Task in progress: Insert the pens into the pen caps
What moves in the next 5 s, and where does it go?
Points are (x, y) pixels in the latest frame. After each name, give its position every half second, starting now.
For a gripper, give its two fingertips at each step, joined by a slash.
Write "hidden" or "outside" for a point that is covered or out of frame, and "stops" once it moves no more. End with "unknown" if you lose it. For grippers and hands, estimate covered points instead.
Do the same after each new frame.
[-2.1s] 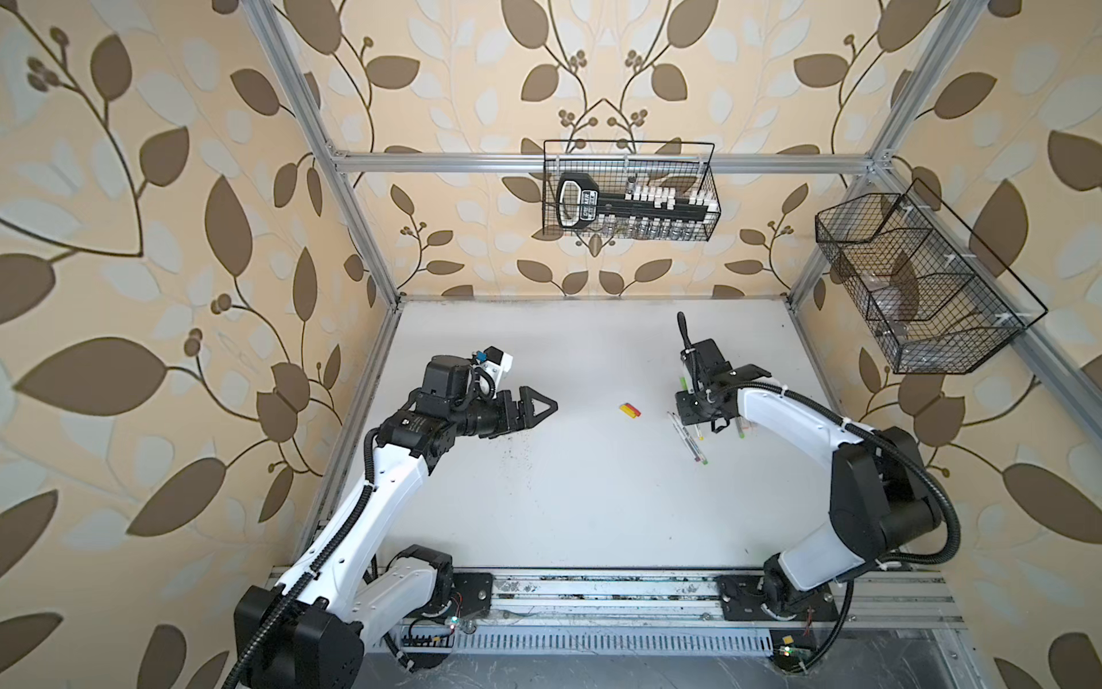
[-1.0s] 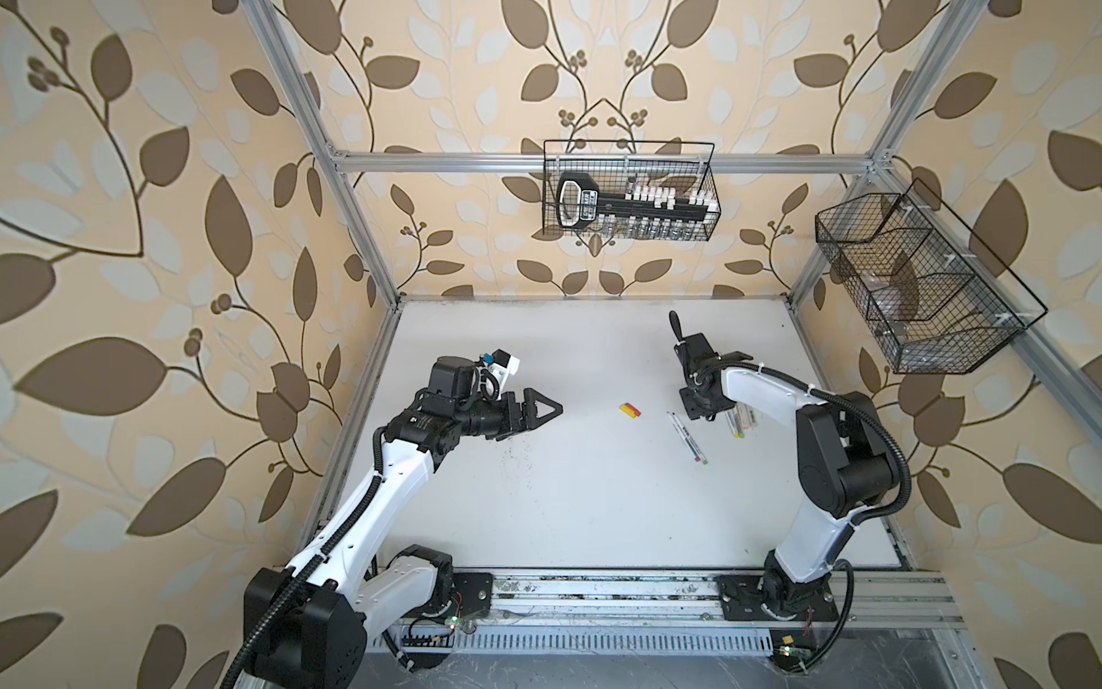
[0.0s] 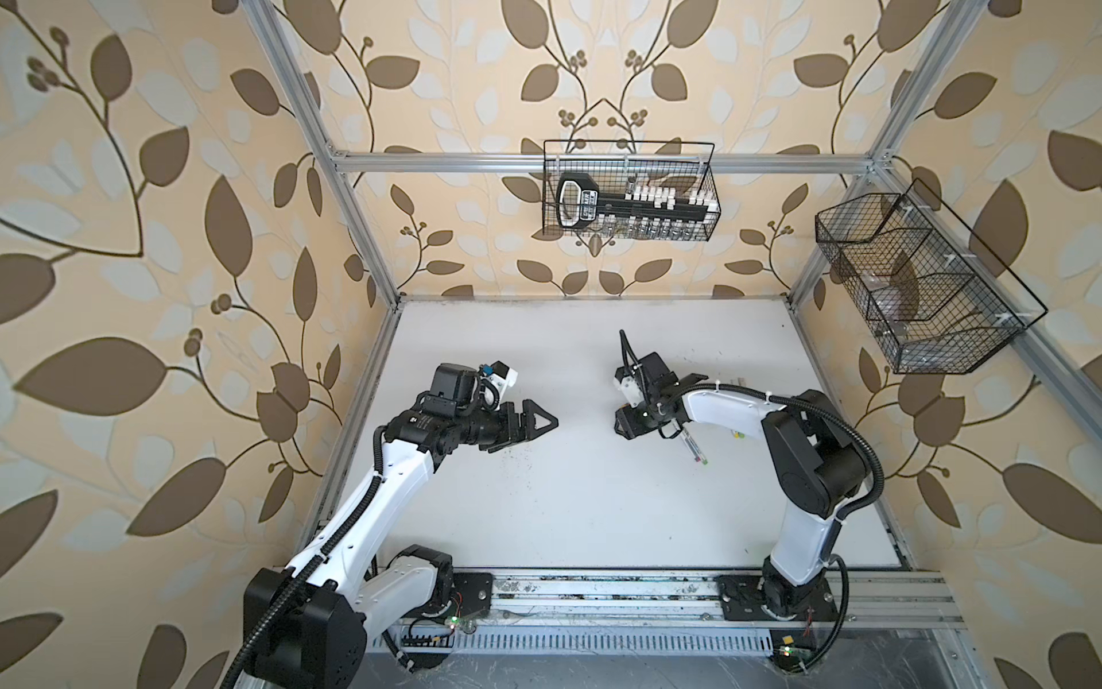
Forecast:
yellow pen cap: hidden hidden hidden hidden hidden (606, 415) (580, 415) (573, 419) stops
left gripper: (558, 422)/(556, 425) (558, 422)/(556, 425) (558, 422)/(556, 425) (558, 422)/(556, 425) (560, 417)/(558, 420) (568, 412)/(565, 415) (575, 407)/(573, 410) (575, 410)/(573, 413) (576, 411)/(575, 413) (572, 410)/(571, 412) (568, 408)/(566, 412)
right gripper: (616, 425)/(625, 436) (618, 420)/(627, 429) (616, 413)/(625, 422) (618, 413)/(625, 422) (615, 415)/(620, 422) (606, 419)/(610, 424) (579, 424)/(582, 425) (572, 427)/(575, 427) (573, 431)/(576, 428) (619, 427)/(624, 428) (675, 429)/(683, 434)

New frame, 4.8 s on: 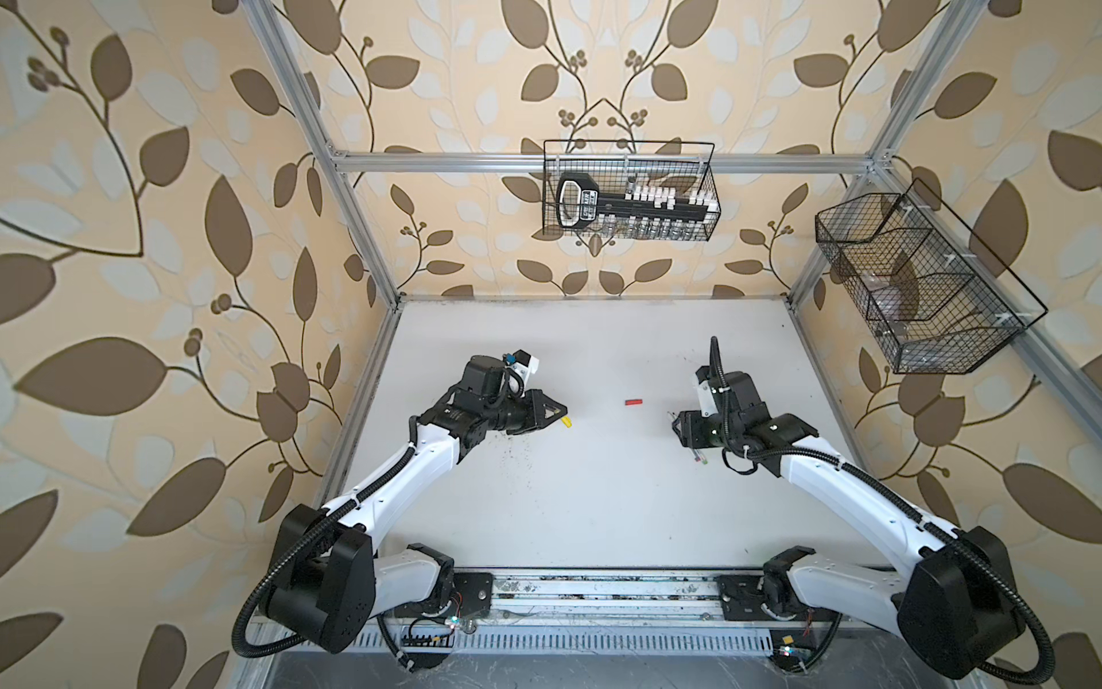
yellow pen cap: (567, 420) (567, 420) (564, 421) (546, 429) (528, 436) (523, 437) (540, 425) (556, 414) (568, 416) (575, 424) (575, 425)
white pen with yellow end: (691, 438) (691, 438) (692, 437) (689, 437) (687, 436) (674, 439) (645, 448) (616, 456) (604, 459) stops
white pen with red end: (685, 439) (682, 439) (667, 441) (611, 444) (554, 446) (520, 448) stops
left gripper: (568, 408)/(567, 412) (567, 408)/(566, 412) (564, 409)/(562, 413) (544, 418)/(543, 422) (525, 427)/(523, 432) (520, 428)/(519, 433) (539, 416)/(537, 420) (557, 404)/(556, 408) (570, 405)/(568, 408) (577, 412)/(575, 415) (577, 413)/(575, 417)
right gripper: (672, 425)/(678, 431) (679, 435)/(690, 438) (688, 444)/(699, 444) (687, 444)/(696, 444) (685, 443)/(694, 443) (673, 447)/(681, 446) (647, 457)/(653, 455) (620, 468)/(626, 463) (608, 471)/(613, 466) stops

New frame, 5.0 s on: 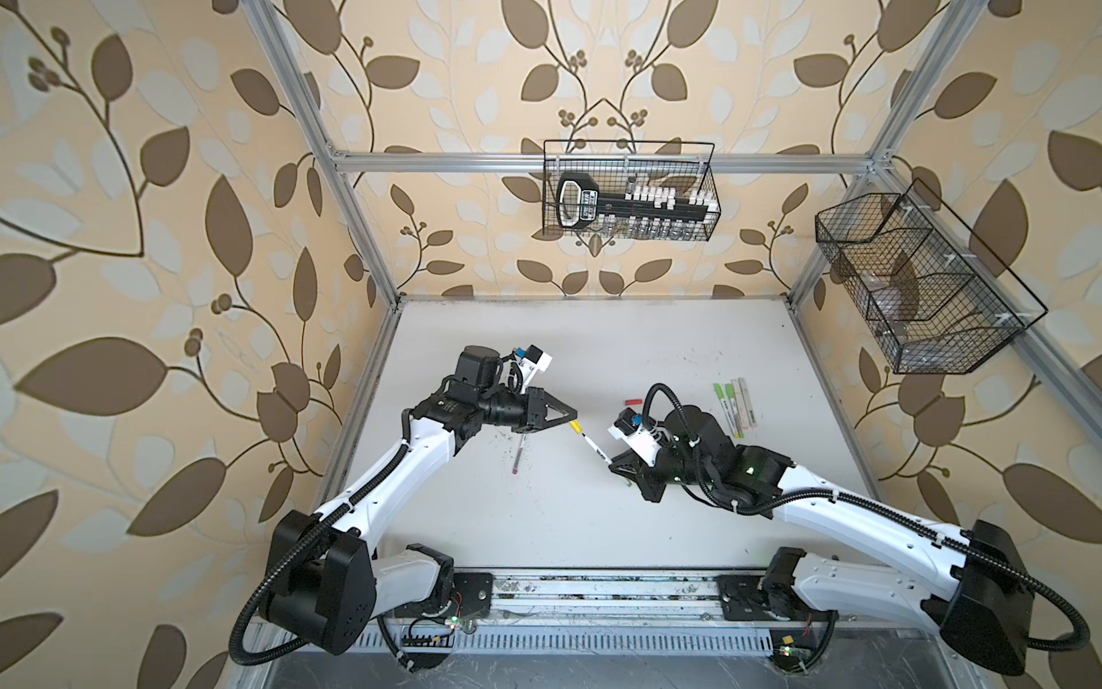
yellow pen cap: (575, 425) (578, 427) (582, 430) (589, 432) (596, 427) (603, 420) (623, 390) (662, 388) hidden hidden hidden
white pen with yellow end: (603, 456) (603, 455) (604, 456) (607, 455) (611, 451) (614, 444) (631, 417) (671, 415) (703, 419) (727, 419) (727, 419)
left gripper: (577, 413)/(575, 417) (580, 415)/(578, 418) (584, 418)/(582, 421) (592, 420)/(590, 423) (598, 415)/(596, 418) (606, 408)/(604, 411) (604, 404)/(603, 408) (583, 402)/(580, 407) (551, 420)/(546, 428) (535, 448)/(520, 455) (529, 458)/(510, 462)
right gripper: (608, 469)/(613, 463) (608, 467)/(613, 462) (607, 466)/(612, 460) (605, 461)/(611, 457) (606, 454)/(613, 451) (610, 448)/(616, 444) (627, 422)/(633, 420) (666, 421)/(674, 420) (689, 425)/(704, 424) (677, 420)/(691, 424) (653, 413)/(661, 424)

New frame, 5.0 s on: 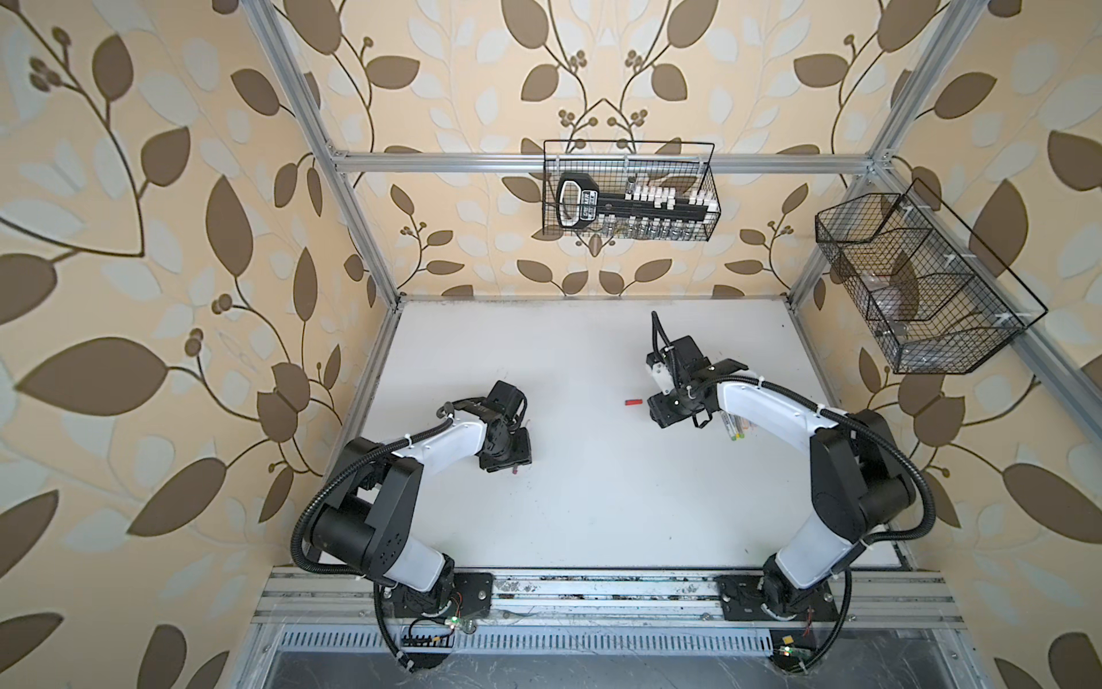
right gripper: (653, 413)/(661, 424) (636, 408)/(643, 418) (620, 407)/(628, 415) (610, 404)/(618, 410) (612, 396)/(620, 403) (616, 395)/(623, 402) (603, 399)/(612, 405) (596, 412)/(604, 419) (608, 407)/(618, 413) (610, 409)/(625, 410) (613, 413)/(629, 410)

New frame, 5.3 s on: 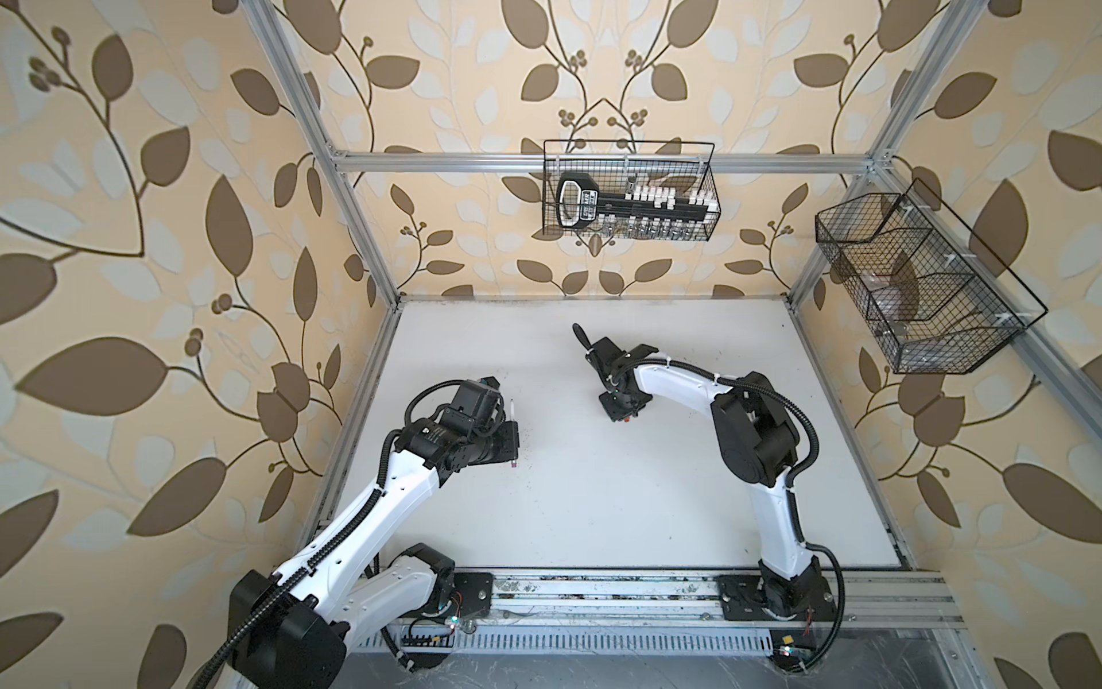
red pen cap: (625, 415) (625, 415) hidden (608, 398) (594, 398) (579, 405) stops
white pen with red end: (513, 432) (522, 432) (579, 455) (586, 456) (578, 451) (573, 448) stops
left gripper: (518, 446)/(511, 448) (525, 444)/(518, 448) (580, 465)/(575, 467) (587, 468)/(582, 470) (579, 463)/(574, 465) (575, 460)/(570, 462) stops
right gripper: (615, 419)/(630, 413) (613, 417)/(627, 412) (615, 407)/(620, 412) (606, 389)/(610, 393) (591, 386)/(594, 389) (577, 391)/(579, 394) stops

